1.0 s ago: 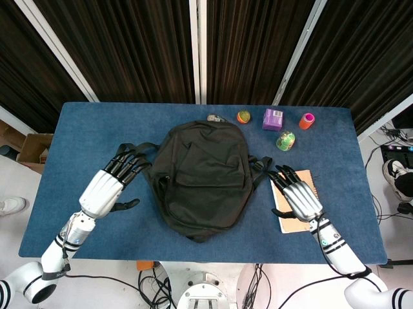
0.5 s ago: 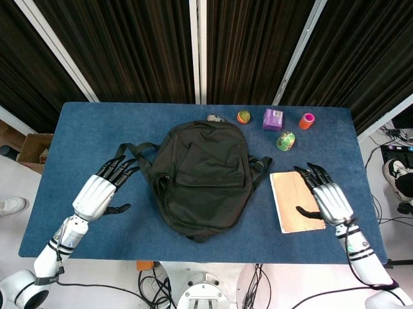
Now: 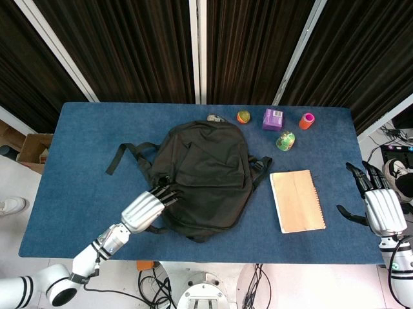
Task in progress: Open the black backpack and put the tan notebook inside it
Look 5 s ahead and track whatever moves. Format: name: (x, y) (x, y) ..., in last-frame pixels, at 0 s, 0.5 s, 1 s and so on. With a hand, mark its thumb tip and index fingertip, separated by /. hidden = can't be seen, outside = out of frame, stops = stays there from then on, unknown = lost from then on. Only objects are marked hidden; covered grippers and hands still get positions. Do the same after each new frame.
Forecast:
tan spiral notebook: (297, 201) (297, 201) (297, 201) (297, 201) (297, 201) (297, 201) (297, 201) (295, 200) (276, 190) (273, 184) (271, 179)
left robot hand: (166, 229)/(180, 198) (202, 220)/(215, 204) (206, 218)/(217, 207) (207, 213)/(216, 204) (204, 202)/(210, 191) (196, 179)/(201, 167) (196, 164)/(198, 155) stops
right robot hand: (337, 206)/(347, 164) (336, 207)/(345, 165) (336, 208)/(345, 167) (336, 209)/(347, 168) (334, 213)/(341, 173) (333, 223)/(330, 188) (334, 218)/(322, 190) (320, 212)/(303, 188) (289, 209)/(275, 190) (283, 204)/(272, 187) (278, 197)/(269, 183)

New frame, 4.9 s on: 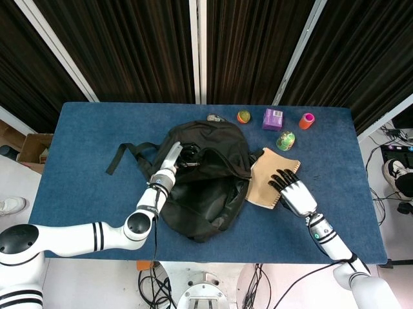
black backpack: (203, 178) (203, 178) (203, 178) (202, 178) (202, 177) (202, 177) (201, 176) (201, 175) (202, 174) (208, 175) (213, 176)
tan spiral notebook: (271, 179) (272, 179) (272, 184) (250, 193) (215, 199) (204, 195) (207, 185) (210, 176) (210, 175) (214, 178) hidden
left robot hand: (198, 164)/(200, 155) (195, 160)/(197, 151) (194, 155)/(195, 147) (195, 151)/(196, 143) (194, 147)/(197, 139) (193, 148)/(196, 139) (189, 151)/(191, 140) (183, 154)/(186, 142) (181, 159)/(185, 146) (183, 170)/(189, 156) (186, 196)/(196, 176)
right robot hand: (278, 197)/(268, 183) (276, 195)/(269, 184) (275, 197)/(270, 188) (259, 204)/(253, 196) (225, 207)/(218, 201) (208, 202)/(201, 198) (209, 195)/(203, 189) (215, 187)/(210, 181) (225, 187)/(219, 177) (264, 207)/(252, 183) (294, 222)/(286, 190)

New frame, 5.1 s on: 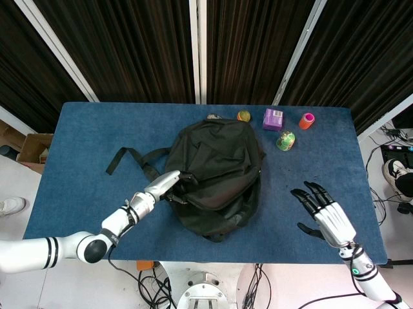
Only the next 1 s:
left robot hand: (186, 202)/(197, 181) (130, 192)/(130, 154) (53, 199)/(41, 165)
right robot hand: (297, 224)/(291, 191) (345, 211)/(357, 169) (357, 218)/(372, 178)

